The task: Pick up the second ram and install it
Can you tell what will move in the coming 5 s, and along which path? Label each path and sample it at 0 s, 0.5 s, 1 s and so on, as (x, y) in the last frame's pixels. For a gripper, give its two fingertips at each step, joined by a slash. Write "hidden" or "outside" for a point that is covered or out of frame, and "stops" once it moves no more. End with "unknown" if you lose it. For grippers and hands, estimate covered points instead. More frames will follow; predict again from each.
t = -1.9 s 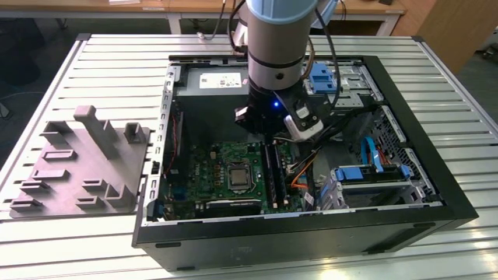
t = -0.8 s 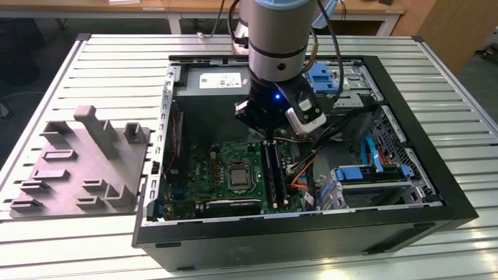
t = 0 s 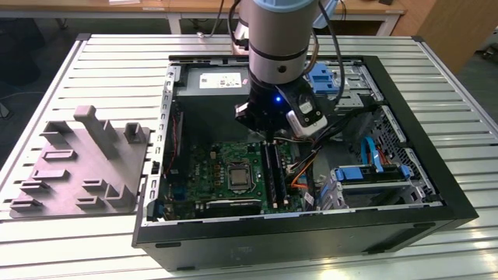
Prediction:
gripper: (271, 141)/(271, 141) (271, 144)/(271, 144) (272, 147)/(272, 147) (273, 152)/(273, 152) (274, 158)/(274, 158) (275, 165)/(275, 165) (276, 170)/(276, 170) (276, 173)/(276, 173) (277, 175)/(276, 175) (277, 178)/(277, 178) (277, 180)/(277, 180)

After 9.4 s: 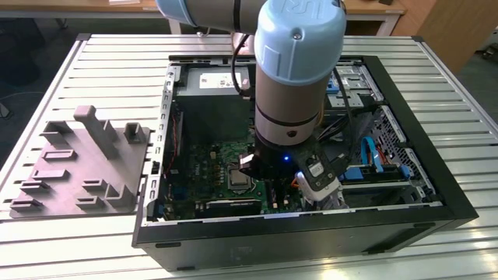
gripper: (276, 187)/(276, 187) (276, 188)/(276, 188) (276, 188)/(276, 188) (276, 188)/(276, 188) (276, 188)/(276, 188) (277, 185)/(277, 185) (278, 181)/(278, 181) (279, 179)/(279, 179) (278, 178)/(278, 178) (277, 171)/(277, 171) (276, 164)/(276, 164)

